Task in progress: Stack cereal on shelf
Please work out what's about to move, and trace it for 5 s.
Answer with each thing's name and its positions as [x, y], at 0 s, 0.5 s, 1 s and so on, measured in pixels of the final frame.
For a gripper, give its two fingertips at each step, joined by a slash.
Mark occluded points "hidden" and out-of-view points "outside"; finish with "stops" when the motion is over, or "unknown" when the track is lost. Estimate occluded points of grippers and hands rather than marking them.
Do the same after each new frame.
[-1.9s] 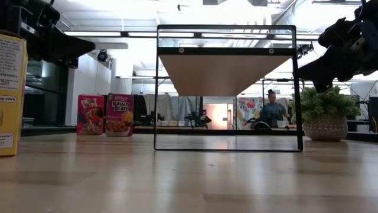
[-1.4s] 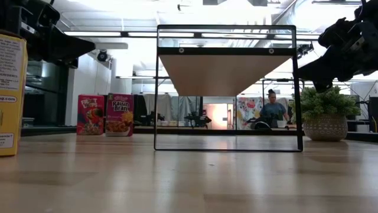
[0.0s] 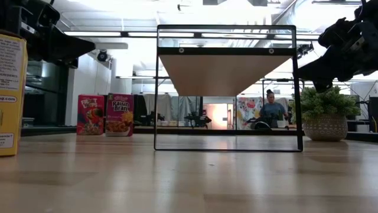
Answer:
robot's right gripper: [293, 74]/[293, 74] [293, 74]/[293, 74] [293, 74]/[293, 74] [293, 74]/[293, 74] [288, 49]/[288, 49] outside outside/[355, 9] outside outside outside outside

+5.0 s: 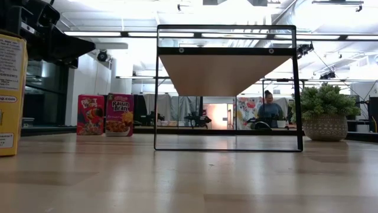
robot's right gripper: outside outside outside outside outside outside outside outside outside [227, 39]/[233, 42] [228, 42]/[235, 46]

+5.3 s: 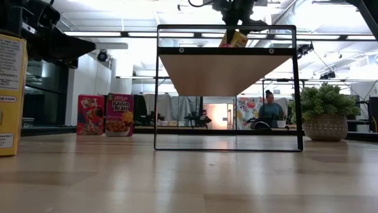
yellow cereal box: [232, 46] [234, 51] [236, 56] [236, 57] hidden hidden hidden hidden hidden hidden hidden
robot's right gripper: [229, 43]/[236, 46] [231, 49]/[238, 52] [235, 56]/[241, 59] [233, 58]/[241, 60] [224, 56]/[235, 60] [222, 55]/[234, 60] [229, 46]/[241, 51] [241, 28]/[250, 33] [276, 38]/[282, 46] outside/[266, 1] [260, 1]/[253, 17]

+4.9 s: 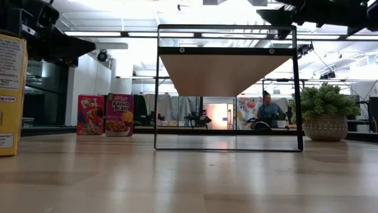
yellow cereal box: [6, 95] [6, 95] [6, 95] [6, 95] [6, 95] [8, 95] [28, 55] [133, 11] [184, 35] hidden hidden
robot's left gripper: [94, 46]/[94, 46] [96, 15]/[93, 10] [113, 0]/outside [46, 2]/outside [33, 51]/outside [41, 74]/outside [37, 33]/outside outside [186, 28]/[188, 27] [196, 57]/[198, 57] [198, 56]/[202, 56]
robot's right gripper: outside/[257, 11] [251, 8]/[245, 23] [251, 10]/[245, 25] [250, 14]/[245, 28] [250, 15]/[245, 30] [250, 17]/[245, 31] stops

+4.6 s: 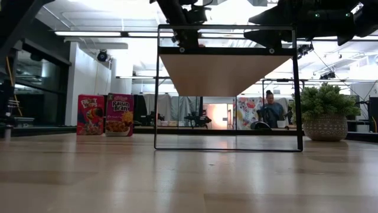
robot's left gripper: [196, 58]/[198, 58] [198, 56]/[202, 56] [197, 52]/[202, 53] [179, 34]/[182, 33] [175, 70]/[175, 70] [186, 75]/[186, 75] [193, 71]/[193, 71] [194, 69]/[194, 69] [191, 70]/[191, 70] [194, 72]/[194, 72] [197, 83]/[197, 83]
robot's right gripper: [250, 19]/[245, 34] [250, 19]/[245, 33] [250, 19]/[245, 33] [250, 20]/[245, 34] [249, 22]/[245, 36] [249, 24]/[245, 38] [249, 24]/[245, 38] [246, 31]/[245, 43] [251, 59]/[254, 62] [234, 80]/[234, 80] [233, 81]/[233, 81]

